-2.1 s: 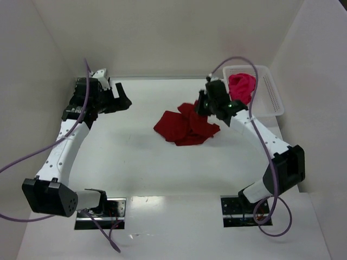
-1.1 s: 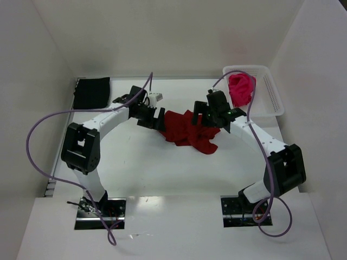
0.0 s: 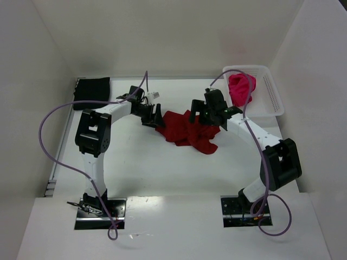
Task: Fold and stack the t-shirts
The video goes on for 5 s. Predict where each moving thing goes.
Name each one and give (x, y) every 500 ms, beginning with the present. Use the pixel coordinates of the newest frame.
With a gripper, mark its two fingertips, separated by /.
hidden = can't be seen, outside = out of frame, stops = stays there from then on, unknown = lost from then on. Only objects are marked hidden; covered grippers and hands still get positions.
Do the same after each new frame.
dark red t-shirt: (188, 130) (187, 129) (167, 124) (152, 114) (132, 101) (131, 102) (134, 101) (137, 102) (141, 100) (143, 101) (144, 103)
robot's left gripper: (157, 127)/(165, 126) (160, 126)/(160, 126) (151, 105)/(151, 105) (133, 81)/(133, 81) (125, 55)/(125, 55) (122, 57)/(122, 57) (129, 53)/(129, 53) (132, 52)/(132, 52) (129, 51)/(129, 51) (129, 52)/(129, 52) (132, 56)/(132, 56)
robot's right gripper: (189, 120)/(206, 122) (189, 119)/(205, 121) (188, 119)/(205, 121) (181, 111)/(195, 112) (164, 107)/(178, 106) (133, 106)/(149, 99) (125, 103)/(143, 97) (115, 98)/(131, 93) (127, 91)/(143, 89) (137, 99)/(151, 97) (135, 88)/(145, 86)

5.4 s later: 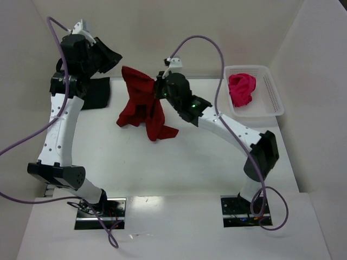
dark red t-shirt: (145, 105) (183, 105) (200, 111) (200, 114) (199, 116) (197, 116) (197, 116) (198, 116) (198, 115) (187, 105) (171, 90)
robot's left gripper: (119, 57)/(122, 55) (124, 85)/(139, 82) (154, 122)/(164, 126) (156, 125)/(165, 129) (153, 119)/(162, 123) (143, 114)/(154, 116) (143, 117)/(153, 119) (150, 119)/(159, 120) (160, 127)/(160, 127) (132, 82)/(132, 82) (72, 43)/(72, 43)
robot's right gripper: (155, 82)/(155, 82) (191, 63)/(191, 63) (196, 73)/(196, 73) (201, 77)/(201, 77) (200, 78)/(200, 78) (200, 82)/(200, 82) (200, 81)/(200, 81) (200, 80)/(200, 80) (201, 78)/(201, 78) (218, 70)/(218, 70) (247, 55)/(247, 55)

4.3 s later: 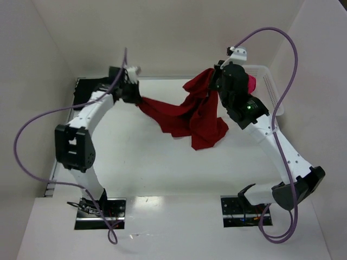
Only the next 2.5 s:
dark red t-shirt: (193, 112) (177, 96) (166, 88) (168, 96) (164, 103) (161, 126)
robot's left gripper: (141, 98)/(141, 98) (76, 41)/(76, 41) (67, 52)/(67, 52) (66, 58)/(66, 58) (50, 72)/(50, 72) (59, 78)/(59, 78)
robot's right gripper: (213, 72)/(213, 72) (244, 56)/(244, 56) (263, 55)/(263, 55) (266, 60)/(266, 60) (260, 73)/(260, 73) (260, 84)/(260, 84)

